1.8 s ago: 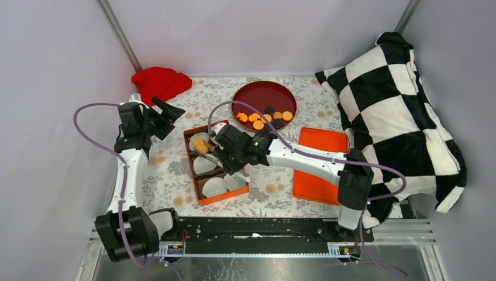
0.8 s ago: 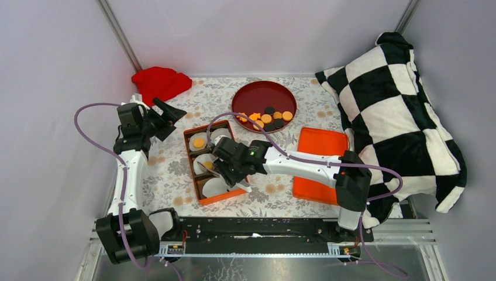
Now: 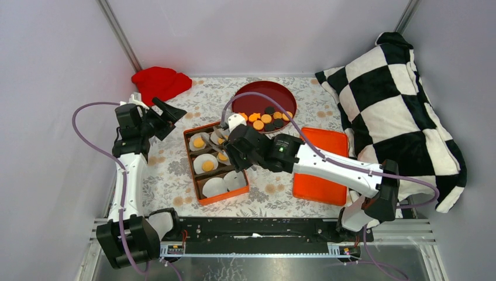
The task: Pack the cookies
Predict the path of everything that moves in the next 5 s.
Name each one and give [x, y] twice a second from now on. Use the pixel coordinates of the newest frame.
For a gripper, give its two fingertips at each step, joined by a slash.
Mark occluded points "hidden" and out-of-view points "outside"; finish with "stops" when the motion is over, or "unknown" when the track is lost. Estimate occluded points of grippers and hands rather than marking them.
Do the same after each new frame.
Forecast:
metal tongs: [226, 149] [257, 128] [271, 126] [272, 122] [274, 117] [277, 115] [277, 118] [275, 119] [264, 119] [246, 151] [246, 176]
round black cookie: [270, 110] [270, 110] hidden hidden hidden hidden hidden hidden [257, 106] [232, 140] [232, 163]
robot's right gripper: [232, 162]/[240, 156] [257, 137]/[265, 134] [268, 129]/[276, 127] [269, 125]/[278, 123] [271, 117]/[280, 115] [277, 115]/[287, 113] [273, 123]/[283, 121] [274, 125]/[279, 123] [271, 115]/[278, 114] [249, 164]/[255, 160] [249, 191]/[254, 186]

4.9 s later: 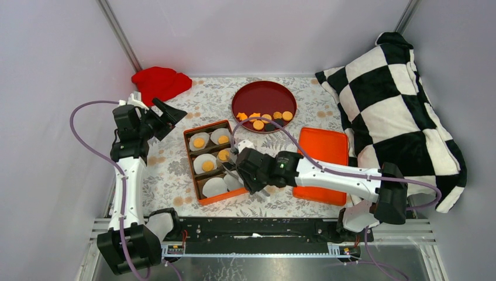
metal tongs: [245, 172] [256, 198] [255, 194] [250, 165] [271, 132] [276, 133] [277, 134] [275, 131] [272, 126] [267, 119] [233, 183]
round black cookie: [231, 161] [239, 181] stops
round orange cookie: [267, 119] [267, 119] [267, 119] [267, 119] hidden hidden hidden hidden hidden [259, 106] [218, 173]
robot's right gripper: [247, 187]/[253, 182] [259, 205]/[265, 200] [255, 200]/[265, 193] [255, 175]/[265, 170] [271, 135]/[278, 133] [272, 143]/[281, 141] [274, 145]/[283, 143] [271, 135]/[280, 134] [270, 135]/[277, 133] [272, 122]/[280, 120] [246, 191]/[252, 184]

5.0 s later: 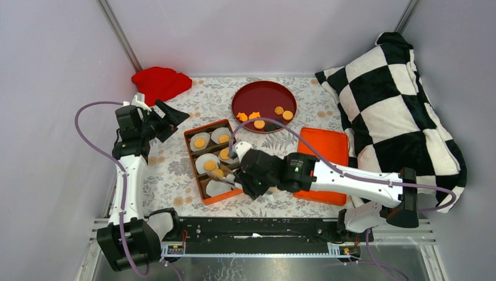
metal tongs: [233, 183] [234, 195] [234, 195] [231, 175] [253, 140] [290, 106] [304, 94] [306, 99] stops
round orange cookie: [218, 173] [218, 186] stops
robot's left gripper: [177, 126]/[188, 114] [177, 126]/[187, 114] [177, 126]/[188, 114] [177, 125]/[188, 114] [176, 123]/[187, 112] [183, 120]/[183, 120] [184, 126]/[184, 126] [184, 124]/[184, 124] [193, 121]/[194, 120] [198, 135]/[198, 135] [183, 181]/[183, 181]
robot's right gripper: [246, 190]/[252, 183] [242, 203]/[248, 196] [241, 202]/[248, 194] [242, 197]/[248, 190] [256, 153]/[264, 149] [291, 105]/[297, 105] [300, 98]/[304, 98] [299, 107]/[309, 109] [300, 111]/[315, 114] [292, 158]/[306, 159] [288, 152]/[302, 153]

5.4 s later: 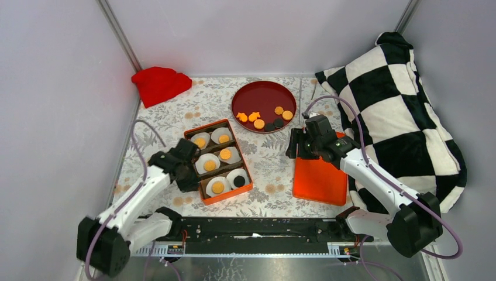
orange compartment box: [219, 161] [235, 154] [257, 146] [261, 140] [261, 139] [259, 138] [249, 142] [234, 145] stops
dark red plate: [264, 106] [268, 103] [286, 95] [290, 93] stops
metal tongs: [306, 100] [307, 100] [325, 100] [330, 100] stops
round orange cookie: [210, 165] [227, 159] [249, 148] [255, 143] [255, 143] [253, 142] [245, 147] [233, 151] stops
round black cookie: [239, 181] [257, 171] [279, 163] [286, 154] [286, 153] [284, 151] [278, 149] [265, 144] stops
round orange cookie: [218, 187] [237, 179] [259, 170] [267, 162] [268, 161] [267, 160] [263, 162] [256, 160] stops
robot's left gripper: [196, 189]/[196, 189] [218, 187]/[218, 187] [246, 170]/[246, 170] [259, 141]/[259, 141] [238, 117]/[238, 117] [232, 112]/[232, 112] [215, 133]/[215, 133] [209, 149]/[209, 149] [219, 135]/[219, 135] [224, 136]/[226, 136] [225, 134]/[230, 134]
robot's right gripper: [286, 154]/[300, 154] [285, 153]/[299, 153] [289, 152]/[303, 152] [288, 151]/[303, 151] [294, 151]/[295, 151] [293, 160]/[293, 160] [289, 166]/[289, 166] [275, 144]/[275, 144] [285, 140]/[291, 140] [298, 165]/[305, 165] [302, 167]/[302, 167]

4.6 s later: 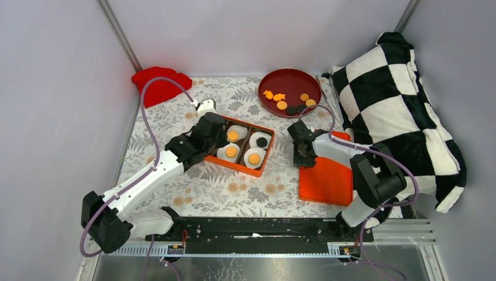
orange lid: [325, 168] [329, 165] [310, 154] [293, 147] [283, 146] [276, 144] [248, 122] [250, 110] [247, 117] [245, 123] [244, 126]
robot's left gripper: [223, 136]/[225, 136] [229, 132]/[235, 132] [243, 124]/[254, 122] [249, 135]/[260, 134] [251, 138]/[262, 136] [261, 134]/[262, 133] [238, 114]/[240, 113] [233, 98]/[235, 97] [229, 101]/[230, 100] [228, 109]/[229, 107] [228, 112]/[229, 109]
robot's right gripper: [299, 167]/[304, 167] [304, 166]/[304, 166] [293, 156]/[293, 156] [275, 150]/[275, 150] [265, 152]/[265, 152] [259, 154]/[259, 154] [262, 147]/[274, 138] [265, 161]/[277, 150] [261, 153]/[273, 143] [260, 154]/[263, 150] [261, 155]/[263, 152]

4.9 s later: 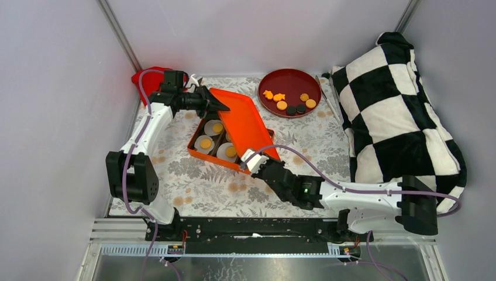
orange compartment box: [231, 144] [231, 144] [231, 144] [231, 144] [231, 144] [231, 144] [231, 145] [229, 151] [232, 158] stops
orange lid: [244, 127] [247, 123] [259, 121] [244, 111] [235, 113] [243, 115] [274, 110] [274, 114] [253, 125] [233, 143] [229, 150]
round orange cookie: [231, 151] [231, 151] [231, 151] [231, 151] [231, 151] [231, 151] [231, 152] [232, 158] [234, 165] [234, 165] hidden
robot's left gripper: [228, 112]/[229, 110] [231, 108]/[236, 97] [224, 65]/[224, 64] [188, 100]/[188, 100] [176, 105]/[176, 105] [186, 108]/[186, 108] [205, 102]/[205, 102] [208, 118]/[208, 118] [194, 111]/[194, 111] [187, 131]/[187, 131] [186, 140]/[186, 140]
robot's right gripper: [261, 156]/[263, 153] [252, 136]/[255, 134] [258, 128]/[261, 127] [259, 106]/[261, 106] [245, 115]/[246, 116] [270, 100]/[271, 101] [290, 108]/[292, 108] [290, 111]/[292, 112] [276, 119]/[277, 120] [260, 130]/[259, 131] [252, 137]/[252, 139]

